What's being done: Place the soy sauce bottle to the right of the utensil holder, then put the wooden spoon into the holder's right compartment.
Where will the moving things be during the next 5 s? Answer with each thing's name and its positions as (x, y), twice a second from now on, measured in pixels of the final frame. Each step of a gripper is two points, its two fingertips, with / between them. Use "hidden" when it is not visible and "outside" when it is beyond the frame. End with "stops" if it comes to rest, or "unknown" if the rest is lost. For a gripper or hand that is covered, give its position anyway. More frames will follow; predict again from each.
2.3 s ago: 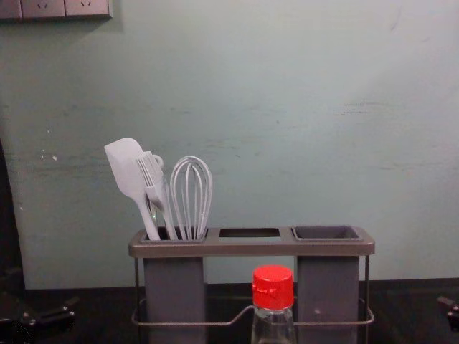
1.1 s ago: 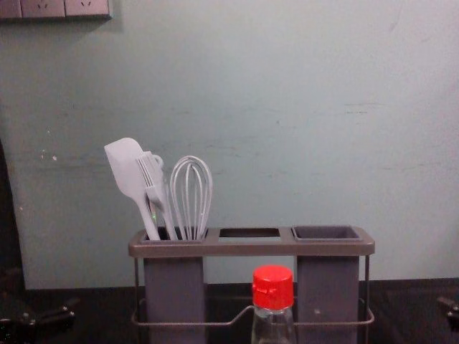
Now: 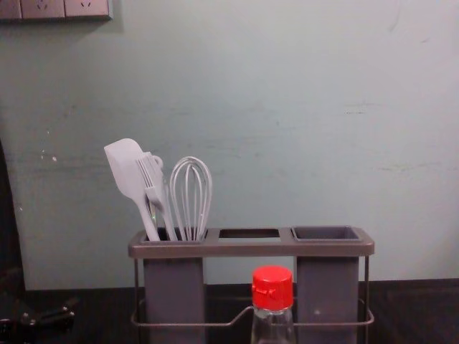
soy sauce bottle with red cap: (273, 322) (273, 322) (273, 322) (273, 322) (273, 322) (273, 322) (274, 321) (281, 304) (300, 246) (320, 188) (426, 186)
robot's right gripper: outside (393, 307)/(415, 258) (293, 319)/(323, 267) (251, 312)/(286, 267) (235, 310)/(273, 268) (237, 307)/(272, 268) (246, 297)/(264, 276) (249, 280)/(264, 264) (261, 182)/(276, 170) (305, 86)/(319, 82) (408, 88)/(419, 83)

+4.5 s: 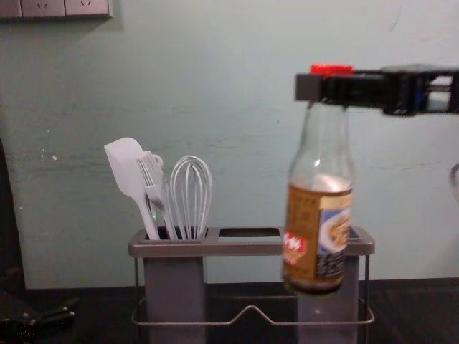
soy sauce bottle with red cap: (320, 188) (426, 186) (442, 231) (445, 262) (427, 273) (409, 284) (399, 290) (399, 292) (398, 291) stops
robot's right gripper: (305, 86)/(319, 82) (408, 88)/(419, 83) outside (436, 186)/(450, 177) (397, 206)/(411, 198) (388, 223)/(402, 214) (381, 231)/(395, 222) (381, 235)/(395, 226) (377, 238)/(397, 226) (371, 243)/(406, 221) (370, 241)/(407, 218)

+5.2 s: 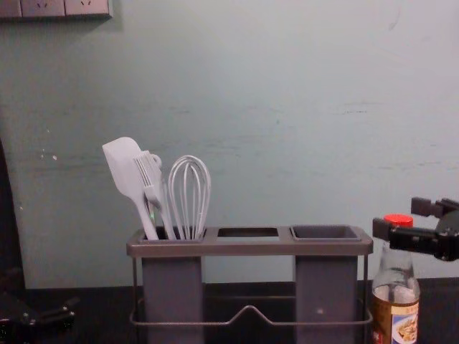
robot's right gripper: (376, 229)/(413, 207) (389, 176)/(425, 151) (350, 192)/(379, 157) outside/(344, 316) outside outside outside outside outside outside outside/(337, 323)

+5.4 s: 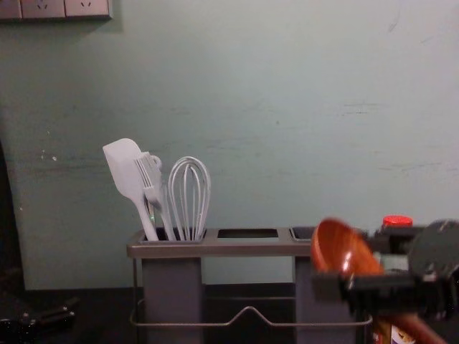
wooden spoon: (380, 297) (391, 183) (350, 133) (325, 134) (301, 136) (297, 147) (307, 166) (317, 183) (326, 199) (325, 216) (319, 229)
robot's right gripper: (318, 288)/(346, 247) (319, 137)/(356, 113) (286, 77)/(325, 60) (254, 66)/(292, 49) (243, 90)/(279, 72) (239, 108)/(275, 89) (255, 134)/(290, 115) (279, 142)/(312, 123) (295, 163)/(326, 143) (294, 181)/(326, 161) (285, 193)/(317, 170)

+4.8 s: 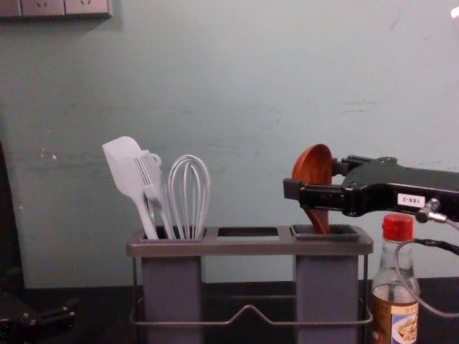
wooden spoon: (321, 226) (315, 233) (305, 238) stops
robot's right gripper: (288, 189)/(320, 167) (284, 195)/(316, 172) (282, 196)/(321, 169) (282, 191)/(320, 164) (304, 133)/(348, 110) (375, 130)/(426, 111) (456, 169)/outside outside outside outside (452, 293)/outside

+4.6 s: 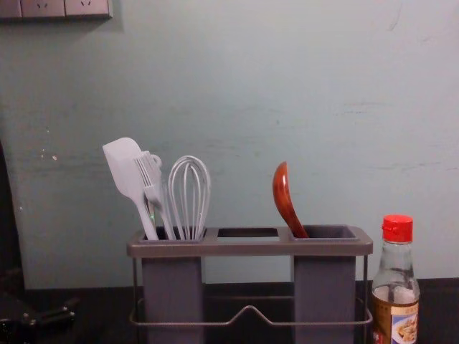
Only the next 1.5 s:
robot's right gripper: outside (450, 297)/outside (440, 313)/outside (441, 311)/outside

